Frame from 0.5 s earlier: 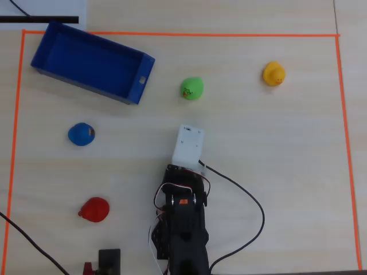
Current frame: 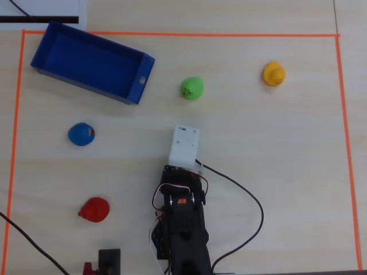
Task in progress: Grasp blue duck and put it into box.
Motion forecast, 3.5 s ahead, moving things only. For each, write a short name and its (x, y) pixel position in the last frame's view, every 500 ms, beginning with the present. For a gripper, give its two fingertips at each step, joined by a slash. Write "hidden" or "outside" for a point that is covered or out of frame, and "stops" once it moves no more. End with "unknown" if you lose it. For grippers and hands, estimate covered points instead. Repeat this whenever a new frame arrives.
blue rubber duck: (81, 134) (81, 134) (81, 134) hidden hidden hidden hidden (110, 72)
black robot gripper: (178, 177)/(183, 178) (124, 148)/(138, 152) (77, 128)/(98, 135) (74, 132)/(91, 137) (85, 121)/(103, 127) (95, 121)/(114, 127) (105, 121)/(125, 126) (111, 121)/(131, 125)

